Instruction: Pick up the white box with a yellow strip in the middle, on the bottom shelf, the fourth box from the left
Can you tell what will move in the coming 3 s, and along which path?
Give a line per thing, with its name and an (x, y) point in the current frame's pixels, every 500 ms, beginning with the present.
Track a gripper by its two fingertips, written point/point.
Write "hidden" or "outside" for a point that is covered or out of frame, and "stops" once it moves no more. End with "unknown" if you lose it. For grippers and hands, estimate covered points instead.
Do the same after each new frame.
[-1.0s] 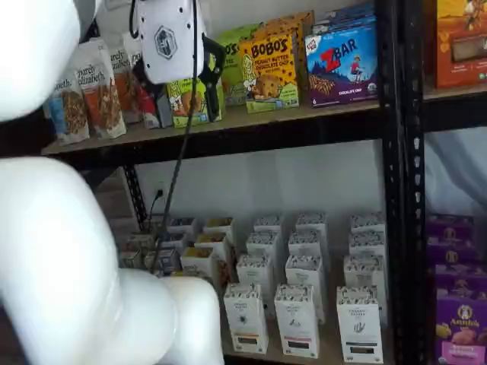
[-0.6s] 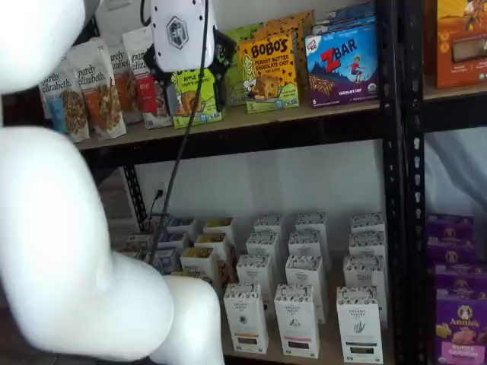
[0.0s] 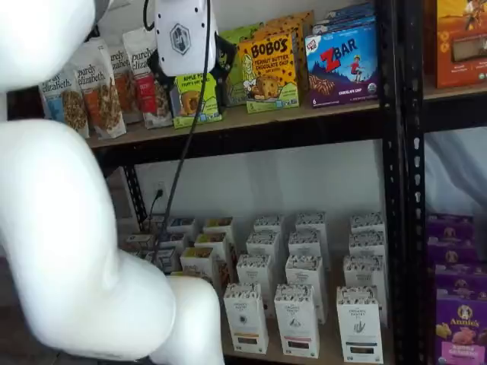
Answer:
gripper: (177, 106)/(220, 103) (178, 130)/(219, 126) (183, 159)/(221, 155) (191, 187)/(226, 182) (194, 210)/(227, 206) (193, 224)/(225, 223) (197, 239)/(228, 238)

